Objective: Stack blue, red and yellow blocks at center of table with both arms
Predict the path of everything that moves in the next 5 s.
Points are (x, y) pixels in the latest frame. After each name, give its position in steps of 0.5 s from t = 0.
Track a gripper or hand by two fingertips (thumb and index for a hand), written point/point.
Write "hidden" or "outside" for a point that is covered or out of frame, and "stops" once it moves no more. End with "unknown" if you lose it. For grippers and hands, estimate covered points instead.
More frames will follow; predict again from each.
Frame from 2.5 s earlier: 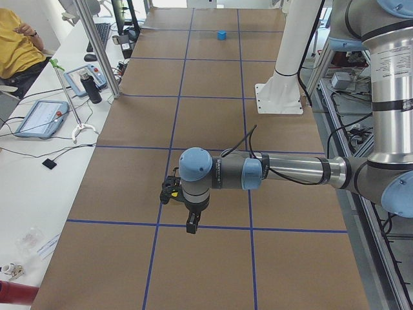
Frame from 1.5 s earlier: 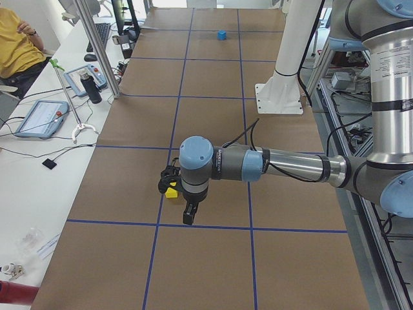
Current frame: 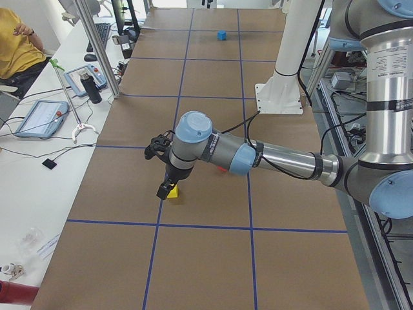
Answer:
blue block: (221, 36) (221, 36) (221, 36) (221, 36) (221, 36) (221, 36) (212, 40) (201, 47) (198, 61) (197, 76) (195, 90)
robot's right gripper: (208, 9)/(203, 6) (218, 22)/(212, 18) (223, 28)/(217, 24) (225, 33)/(219, 29) (226, 38)/(220, 33) (226, 39)/(222, 36) (219, 43)/(215, 40) (205, 50)/(202, 47) (198, 69)/(197, 65) (197, 90)/(197, 85) (198, 96)/(199, 91)

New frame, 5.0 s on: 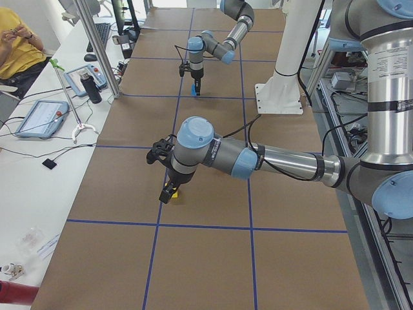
robot's left gripper: (165, 200)/(180, 181) (166, 200)/(180, 181) (164, 197)/(179, 179) (163, 184)/(177, 165) (169, 179)/(180, 160) (165, 186)/(173, 169) (173, 173)/(182, 158) (199, 163)/(209, 150) (211, 164)/(220, 151) (218, 169)/(227, 156) (223, 168)/(230, 158)
robot's right gripper: (198, 96)/(199, 90) (199, 99)/(199, 93) (190, 91)/(191, 83) (171, 60)/(172, 54) (168, 24)/(167, 19) (180, 5)/(177, 0) outside stops

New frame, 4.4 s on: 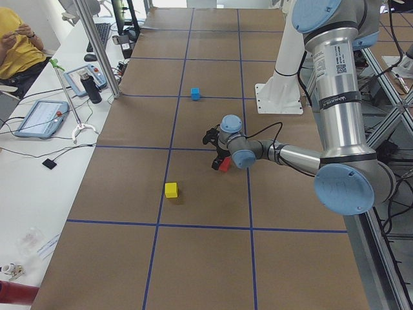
red block: (224, 165) (225, 162) (225, 156) (215, 127) (205, 99) (198, 85) (194, 82) (193, 83) stops
robot's left gripper: (216, 169)/(226, 156) (222, 168)/(230, 157) (224, 160)/(229, 153) (216, 136)/(221, 129) (204, 101)/(207, 95) (197, 85)/(198, 79) (193, 85)/(194, 80) (196, 89)/(196, 84) stops
robot's right gripper: outside outside outside (197, 2)/outside stops

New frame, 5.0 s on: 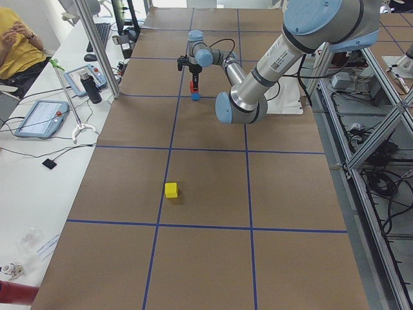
yellow block: (171, 190) (171, 190) (171, 190) (171, 190) (171, 190) (171, 190) (171, 190) (171, 190) (171, 190) (171, 190) (171, 182)
hand on the right: (15, 25)/(10, 29) (14, 24)/(9, 27) (14, 23)/(8, 26) (14, 23)/(8, 26) (15, 21)/(10, 22) stops
robot's left gripper: (195, 92)/(195, 86) (195, 93)/(195, 87) (195, 92)/(195, 83) (192, 87)/(194, 77) (174, 111)/(182, 101) (163, 152)/(174, 140) (165, 180)/(171, 165) (164, 197)/(168, 180) (165, 198)/(168, 181) (169, 199)/(172, 182) (171, 198)/(173, 186)

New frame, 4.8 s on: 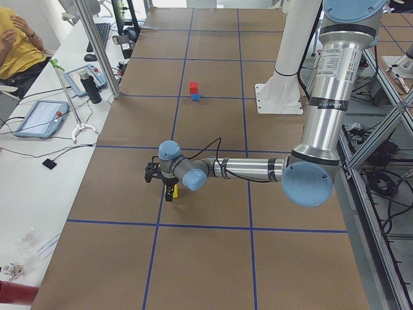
yellow block: (171, 190) (170, 167) (169, 145) (181, 109) (194, 77) (195, 76) (195, 77) (194, 78) stops
robot's left gripper: (170, 200)/(173, 184) (170, 190)/(172, 180) (168, 157)/(170, 149) (181, 110)/(182, 103) (195, 82)/(195, 76) (196, 82)/(197, 77) (195, 85)/(195, 79) stops

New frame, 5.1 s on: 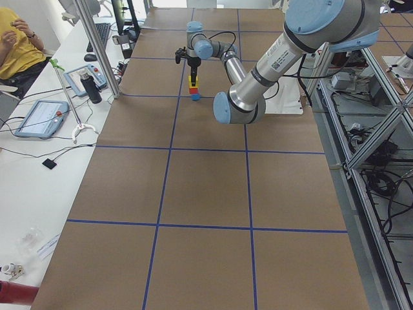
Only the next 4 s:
hand on the left: (8, 32)/(15, 32) (8, 32)/(15, 32) (8, 32)/(15, 32) (9, 32)/(16, 33) (13, 34)/(20, 37) (17, 35)/(24, 40) stops
hand on the right: (15, 22)/(10, 25) (16, 22)/(11, 25) (16, 22)/(11, 25) (17, 22)/(13, 24) (20, 20)/(17, 23) (23, 18)/(21, 22) (23, 19)/(21, 23) (20, 22)/(18, 27) (16, 25)/(14, 31)
robot's left gripper: (194, 86)/(195, 77) (194, 79)/(195, 69) (191, 89)/(196, 78) (172, 126)/(184, 115) (166, 189)/(182, 172) (188, 225)/(200, 203) (195, 222)/(204, 198) (193, 220)/(202, 196) (195, 226)/(204, 202)

